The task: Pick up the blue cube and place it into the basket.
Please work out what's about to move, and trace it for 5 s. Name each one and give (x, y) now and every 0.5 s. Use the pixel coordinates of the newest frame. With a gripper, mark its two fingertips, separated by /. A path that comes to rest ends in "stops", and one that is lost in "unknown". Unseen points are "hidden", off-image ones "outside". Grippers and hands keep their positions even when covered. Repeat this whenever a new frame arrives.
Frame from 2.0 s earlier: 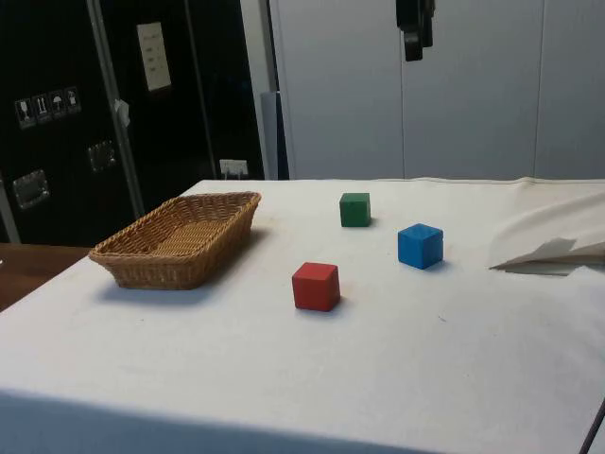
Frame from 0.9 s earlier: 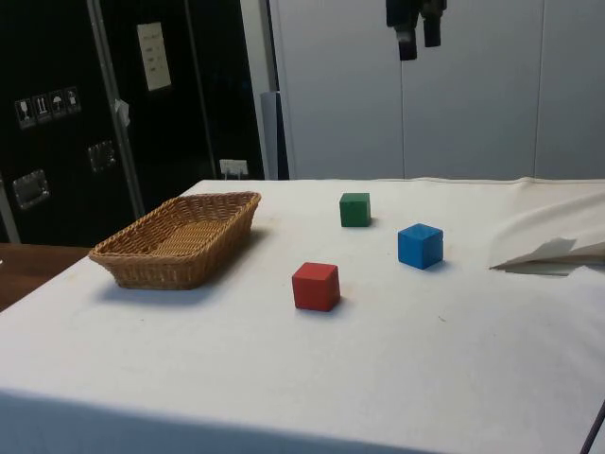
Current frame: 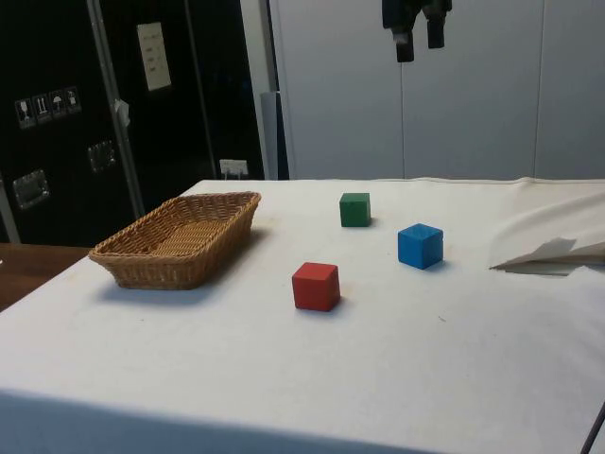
black robot gripper: (406, 61)/(436, 46) (403, 78)/(435, 63) (403, 104)/(435, 89) (403, 129)/(437, 111) (403, 153)/(439, 133) (402, 173)/(436, 153) (401, 194)/(433, 172) (399, 211)/(434, 190) (400, 222)/(434, 200) (401, 230)/(435, 208) (402, 239)/(436, 217)

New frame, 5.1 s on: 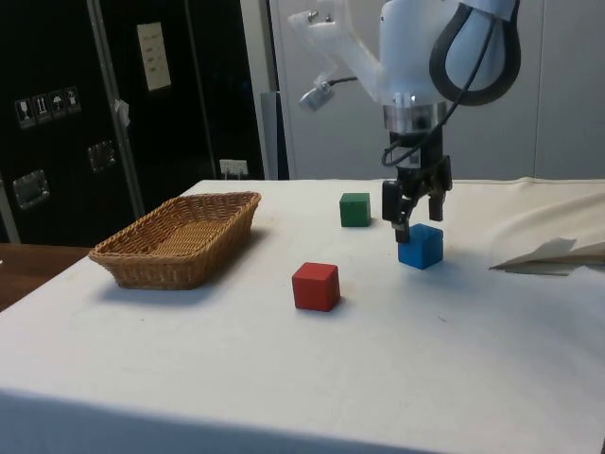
blue cube: (421, 246) (421, 246) (422, 245) (420, 238) (417, 211) (416, 179) (415, 149) (408, 130) (387, 129) (365, 127) (335, 127)
black robot gripper: (403, 240)/(436, 219) (403, 247)/(433, 226) (404, 253)/(431, 233) (402, 250)/(427, 231) (399, 224)/(423, 206) (397, 193)/(421, 175) (396, 164)/(420, 147) (390, 145)/(413, 128) (370, 144)/(391, 127) (350, 142)/(370, 126) (320, 142)/(339, 126)

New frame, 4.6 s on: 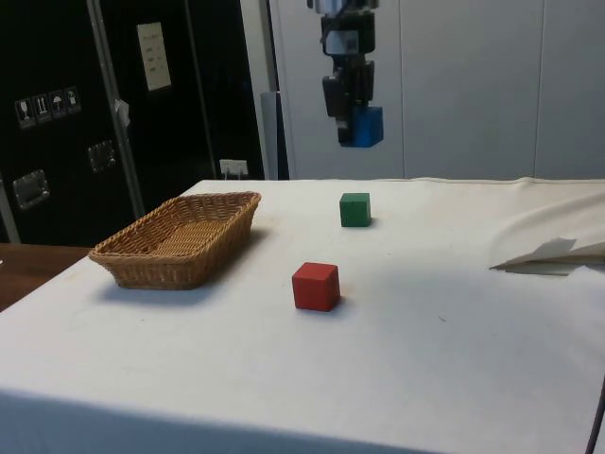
blue cube: (361, 127) (328, 127) (295, 128) (268, 130) (239, 132) (208, 137) (185, 154) (173, 184) (171, 210) (175, 228) (176, 234)
black robot gripper: (346, 142)/(366, 126) (313, 142)/(333, 126) (281, 142)/(300, 126) (252, 144)/(272, 128) (224, 148)/(244, 131) (192, 153)/(213, 135) (168, 170)/(190, 150) (156, 200)/(178, 179) (155, 224)/(176, 203) (157, 239)/(179, 216) (154, 241)/(179, 215)

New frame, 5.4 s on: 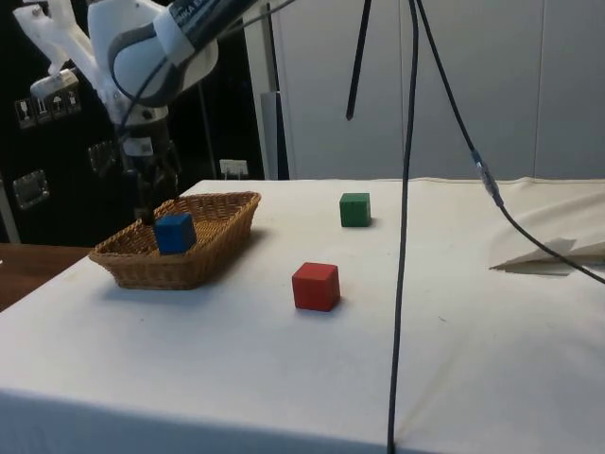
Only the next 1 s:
black robot gripper: (148, 222)/(173, 199) (143, 190)/(167, 168) (143, 162)/(167, 141)

